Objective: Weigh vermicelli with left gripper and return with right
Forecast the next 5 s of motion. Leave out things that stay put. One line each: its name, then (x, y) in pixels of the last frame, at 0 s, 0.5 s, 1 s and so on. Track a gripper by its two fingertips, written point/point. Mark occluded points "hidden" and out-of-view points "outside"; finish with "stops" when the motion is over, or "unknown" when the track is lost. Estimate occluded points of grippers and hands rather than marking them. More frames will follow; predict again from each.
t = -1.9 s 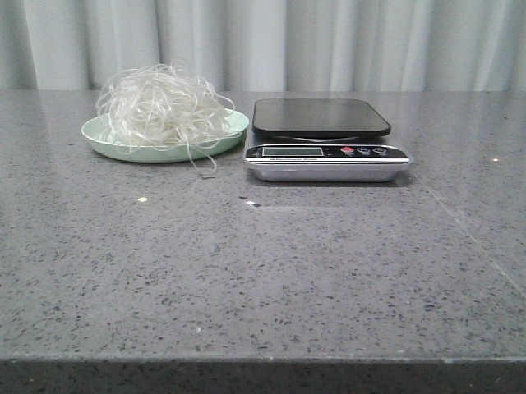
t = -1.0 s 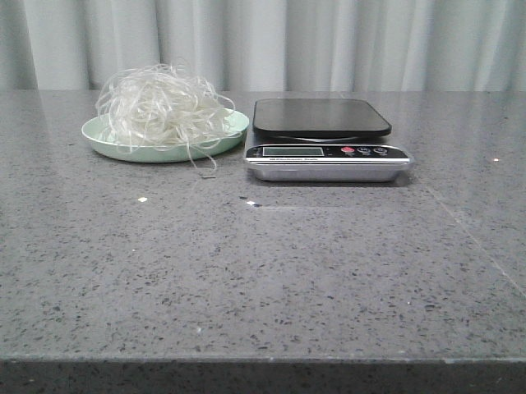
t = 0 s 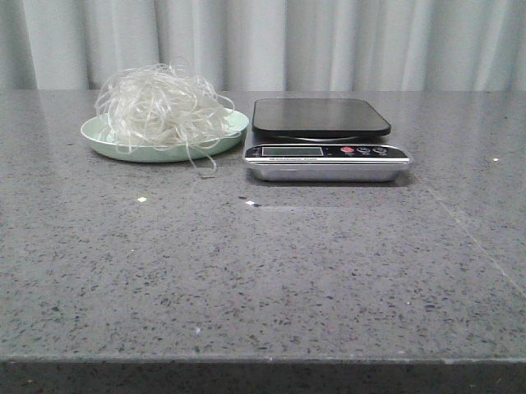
white vermicelli bundle: (164, 109) (164, 109) (165, 110) (166, 111) (181, 88) (257, 76) (317, 86) stops
left gripper: outside outside outside outside (150, 70)/(195, 73) (221, 47)/(262, 49) (275, 52)/(326, 51) outside outside outside outside

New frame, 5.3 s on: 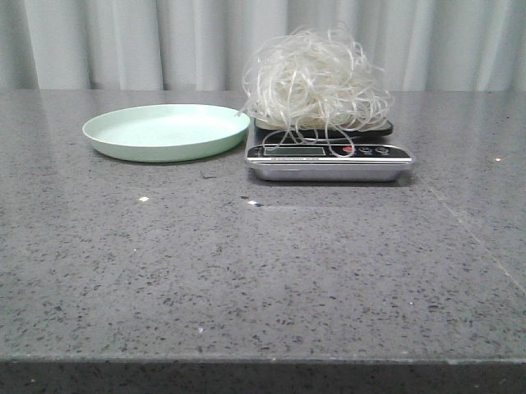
white vermicelli bundle: (316, 85) (316, 85) (316, 85) (316, 86) (314, 91) (252, 86) (167, 92) (172, 111) stops
right gripper: outside outside outside outside (287, 60)/(339, 59) (242, 48)/(277, 47) (162, 20)/(211, 23) (168, 7)/(233, 15) outside outside outside

